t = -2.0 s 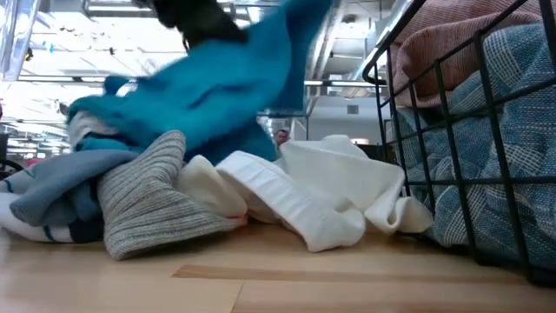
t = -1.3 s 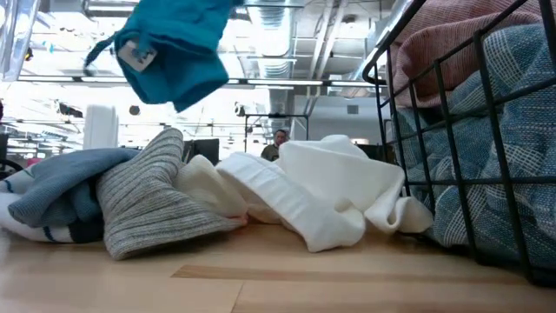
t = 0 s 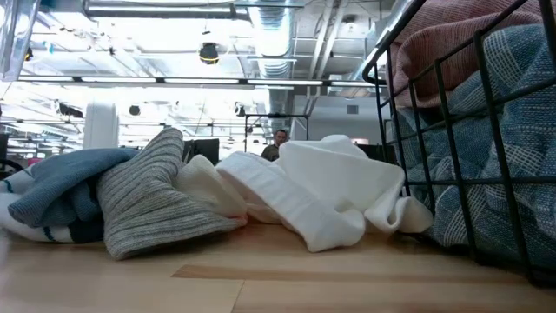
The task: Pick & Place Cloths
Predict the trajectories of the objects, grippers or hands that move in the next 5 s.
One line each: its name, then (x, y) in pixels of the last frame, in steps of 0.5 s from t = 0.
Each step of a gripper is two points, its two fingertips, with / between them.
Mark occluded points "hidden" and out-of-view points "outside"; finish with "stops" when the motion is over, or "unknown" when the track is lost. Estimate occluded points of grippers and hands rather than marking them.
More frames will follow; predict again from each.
teal garment: hidden (36, 26) hidden hidden (4, 17) hidden hidden hidden hidden hidden hidden
clear plastic bin: (14, 37) (14, 37) (14, 37) (14, 40) (15, 58) (16, 70) stops
robot's right gripper: outside/(553, 45) outside/(540, 46) outside/(535, 46) outside/(534, 47) outside/(533, 47) outside/(520, 47) outside/(518, 45) outside/(519, 45) outside/(516, 45) stops

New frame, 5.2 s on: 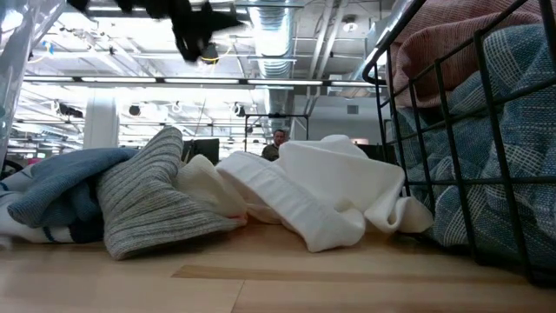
white garment: (321, 191) (321, 191) (318, 174) (311, 142) (248, 90) (91, 14) (48, 26) (10, 37) hidden hidden hidden
clear plastic bin: (17, 66) (17, 66) (17, 66) (17, 66) (17, 66) (17, 66) (17, 66) (17, 62) (12, 33) stops
robot's left gripper: (245, 27)/outside (305, 91)/(300, 74) (317, 149)/(307, 140) (308, 176)/(308, 176) outside outside outside outside outside outside outside
robot's right gripper: outside/(515, 42) outside/(515, 42) outside/(515, 42) outside/(515, 41) outside/(512, 42) outside/(509, 42) outside/(510, 42) outside/(507, 42) outside/(507, 42) outside/(500, 42) outside/(494, 42)

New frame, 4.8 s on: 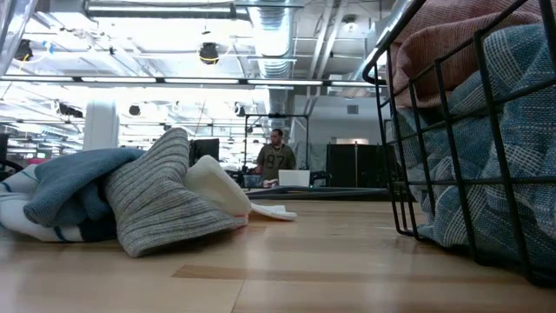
cream sock: (221, 191) (221, 191) (221, 191) (221, 191) (221, 191) (219, 184) (209, 150) (191, 112) (143, 73) (117, 78) hidden
grey ribbed sock with pink trim: (168, 200) (168, 200) (168, 200) (168, 200) (168, 200) (169, 200) (175, 197) (181, 196) stops
blue sock: (78, 185) (78, 185) (78, 185) (78, 185) (78, 185) (80, 185) (88, 184) (95, 183) stops
white striped sock: (49, 210) (49, 210) (49, 210) (49, 210) (49, 210) (50, 210) (58, 210) (64, 210) stops
robot's left gripper: outside outside outside outside (218, 97)/(211, 77) (208, 200)/(198, 204) (200, 187)/(199, 187) (219, 27)/(219, 27) (164, 2)/(164, 2) (156, 45)/(156, 45) (152, 100)/(152, 100)

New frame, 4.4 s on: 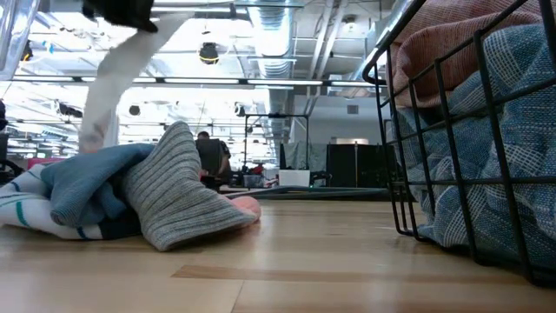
grey ribbed sock with pink trim: (182, 196) (182, 196) (182, 196) (182, 196) (182, 196) (182, 196) (182, 196) (182, 196) (182, 196) (182, 196) (191, 187)
clear plastic bin: (14, 37) (14, 37) (14, 37) (14, 37) (14, 37) (14, 37) (12, 45) (10, 53) (8, 59) stops
robot's left gripper: (156, 31)/(157, 31) (153, 92)/(153, 92) (148, 123)/(149, 123) (146, 136)/(156, 132) (179, 57)/(168, 37) (226, 52)/(199, 18) (217, 107)/(177, 80) (233, 14)/outside (243, 90)/(209, 65) (213, 162)/(164, 143) (194, 164)/(178, 159)

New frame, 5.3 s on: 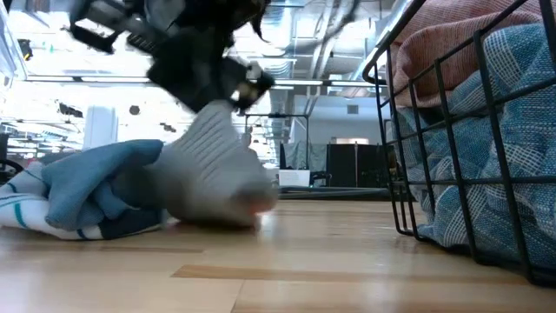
grey ribbed sock with pink trim: (206, 172) (182, 149) (158, 126) (139, 111) (141, 129) (143, 146) (143, 156) (143, 162) stops
robot's left gripper: (224, 131)/(224, 131) (226, 7)/(226, 7) (173, 29)/(173, 29) (155, 84)/(155, 84) (150, 120)/(150, 120) (135, 134)/(136, 135) (136, 127)/(141, 131) (198, 60)/(186, 38) (205, 83)/(157, 41) (191, 156)/(135, 117) (151, 207)/(90, 179)

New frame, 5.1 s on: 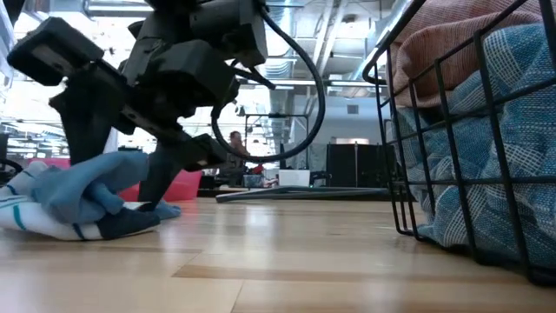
blue sock: (94, 187) (143, 183) (257, 167) (227, 77) (162, 73) (144, 108) (140, 147) (137, 159) stops
white striped sock: (64, 210) (87, 205) (222, 194) (228, 194) (228, 194) (228, 194) (228, 194) (228, 194) (229, 194) (229, 195) (252, 117)
robot's left gripper: (143, 210)/(91, 190) (158, 209)/(157, 209) (249, 152)/(249, 152) (230, 46)/(230, 46) (166, 33)/(166, 33) (147, 91)/(147, 91) (138, 124)/(141, 124) (193, 84)/(196, 72) (222, 146)/(216, 141) (212, 191)/(208, 192) (226, 100)/(226, 100)

